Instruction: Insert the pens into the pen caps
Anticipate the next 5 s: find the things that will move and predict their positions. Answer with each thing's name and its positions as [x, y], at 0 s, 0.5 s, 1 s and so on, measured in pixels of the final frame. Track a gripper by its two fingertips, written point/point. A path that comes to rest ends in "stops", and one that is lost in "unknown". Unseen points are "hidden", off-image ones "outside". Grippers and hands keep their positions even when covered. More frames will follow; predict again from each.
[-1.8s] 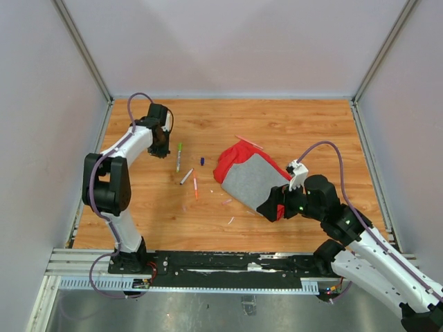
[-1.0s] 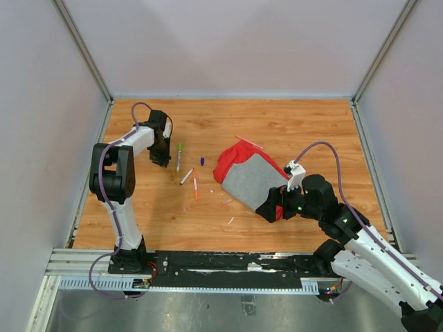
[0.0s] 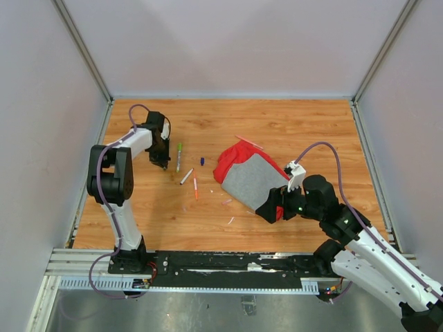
pink and lilac pen: hidden hidden hidden hidden hidden [307, 199] [307, 199] [307, 199] [307, 198] [302, 192] [279, 185]
robot's left gripper: [165, 167]/[167, 167] [166, 169]/[168, 169] [164, 170]/[170, 170] [168, 154]/[177, 154] [173, 166]/[181, 166] [176, 168]/[183, 168] [177, 167]/[184, 168] [177, 168]/[184, 168] [177, 168]/[184, 169] [175, 166]/[184, 166] [201, 180]/[209, 182]
robot's right gripper: [257, 210]/[274, 203] [257, 211]/[274, 203] [256, 211]/[273, 203] [261, 207]/[281, 201] [275, 198]/[297, 196] [299, 189]/[320, 198] [303, 193]/[318, 202] [306, 194]/[316, 200] [307, 193]/[310, 195] [309, 187]/[310, 187] [285, 175]/[286, 175]

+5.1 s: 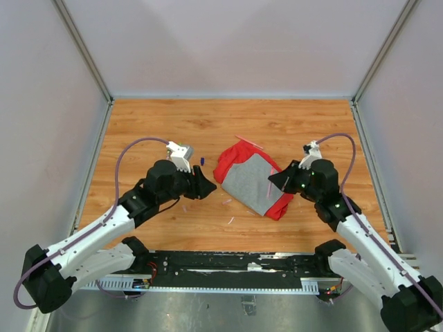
pink and lilac pen: [271, 183] [234, 186] [228, 180] [225, 181] [219, 183] [199, 173] [178, 162] [165, 155] stops
robot's left gripper: [208, 184]/[216, 186] [221, 188]/[228, 191] [224, 189]/[231, 191] [228, 191]/[229, 191] [222, 193]/[223, 193] [201, 177]/[203, 178] [169, 162]/[171, 162] [168, 166]/[170, 166] stops
robot's right gripper: [271, 177]/[271, 177] [234, 180]/[234, 180] [228, 175]/[229, 175] [225, 177]/[226, 177] [231, 178]/[241, 176] [242, 183]/[259, 184] [226, 186]/[245, 195] [219, 193]/[234, 201] [223, 199]/[233, 205] [225, 201]/[230, 203] [228, 201]/[229, 202]

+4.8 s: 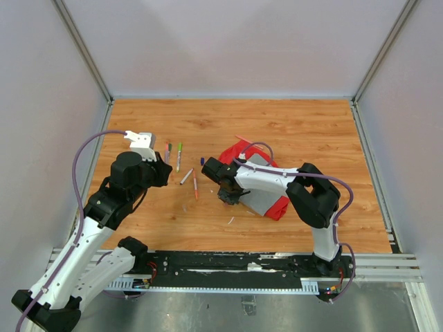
pink and lilac pen: [166, 156] [169, 157] [178, 161] [202, 175] [221, 187] [233, 193] [237, 197] [237, 196] [236, 194] stops
translucent pink pen cap: [227, 201] hidden hidden hidden hidden hidden [244, 165] [244, 166] [244, 169] [244, 171] [241, 175]
robot's left gripper: [169, 166]/[171, 167] [170, 167]/[172, 167] [178, 167]/[179, 167] [205, 186]/[207, 186] [223, 196]/[224, 197] [234, 203]/[236, 204] [237, 207]/[239, 208] [235, 205]/[237, 206] stops
robot's right gripper: [227, 202]/[229, 202] [222, 196]/[224, 196] [220, 202]/[222, 201] [230, 192]/[232, 191] [251, 185]/[252, 185] [250, 173]/[251, 172] [243, 167]/[244, 167] [243, 168]/[244, 168] [243, 171]/[244, 171] [242, 173]/[243, 172] [240, 176]/[240, 175]

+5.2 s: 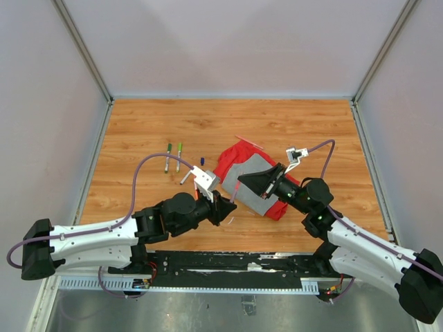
pink and lilac pen: [235, 193] [233, 192] [229, 187] [226, 188] [227, 188] [229, 190] [229, 192] [228, 194] [226, 196] [223, 200] [220, 206]
translucent pink pen cap: [240, 176] [237, 176] [232, 175] [229, 176] [229, 177] [231, 179] [232, 180] [231, 182] [229, 185] [226, 189] [222, 195]
robot's left gripper: [235, 203]/[236, 204] [235, 199]/[237, 200] [230, 195]/[231, 196] [227, 196]/[229, 196] [228, 197]/[230, 198] [230, 199]/[232, 200] [230, 199]/[232, 200] [230, 199]/[232, 200] [227, 203]/[228, 204] [224, 205]/[225, 206] [222, 209]/[223, 210]
robot's right gripper: [239, 177]/[240, 176] [236, 177]/[237, 176] [242, 186]/[249, 180] [255, 171]/[270, 165] [237, 170]/[250, 165] [227, 170]/[234, 167] [226, 170]/[229, 169] [226, 172]/[228, 171] [224, 177]/[225, 177] [221, 180]/[222, 180] [216, 186]/[217, 185]

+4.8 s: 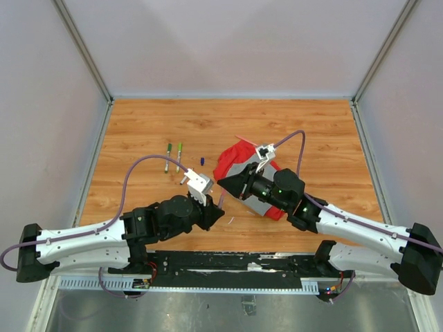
pink and lilac pen: [221, 203] [219, 210] [219, 216] [218, 220] [223, 206] [222, 191] [212, 171] hidden hidden hidden hidden
translucent pink pen cap: [224, 192] [221, 199] [222, 206] [222, 210] hidden [221, 177] [212, 160] hidden hidden hidden hidden
robot's left gripper: [222, 208]/[224, 209] [221, 216]/[223, 217] [221, 223]/[222, 225] [220, 226]/[221, 227] [228, 214]/[229, 215] [226, 200]/[227, 200] [212, 181]/[213, 181] [195, 162]/[197, 162] [184, 158]/[186, 158] [185, 166]/[186, 166] [185, 166]/[188, 166]
robot's right gripper: [218, 183]/[219, 183] [213, 194]/[214, 193] [216, 203]/[217, 202] [217, 205]/[219, 204] [222, 189]/[225, 187] [240, 181]/[255, 175] [255, 175]/[276, 172] [255, 193]/[274, 189] [255, 202]/[274, 198] [255, 203]/[273, 199] [253, 205]/[272, 201]

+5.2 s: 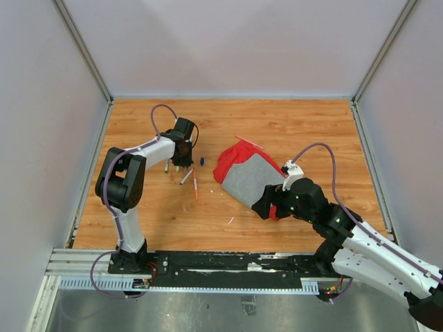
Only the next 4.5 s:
robot's left gripper: [185, 166]/[188, 166] [186, 166]/[188, 166] [189, 166]/[193, 166] [187, 163]/[195, 163] [184, 157]/[193, 157] [178, 159]/[188, 160] [175, 167]/[185, 169] stops
robot's right gripper: [253, 206]/[272, 202] [253, 206]/[271, 202] [253, 206]/[271, 202] [253, 206]/[271, 202] [256, 204]/[276, 199] [260, 187]/[281, 183] [249, 154]/[261, 151] [242, 138]/[249, 135] [242, 143]/[249, 139] [242, 146]/[248, 143]

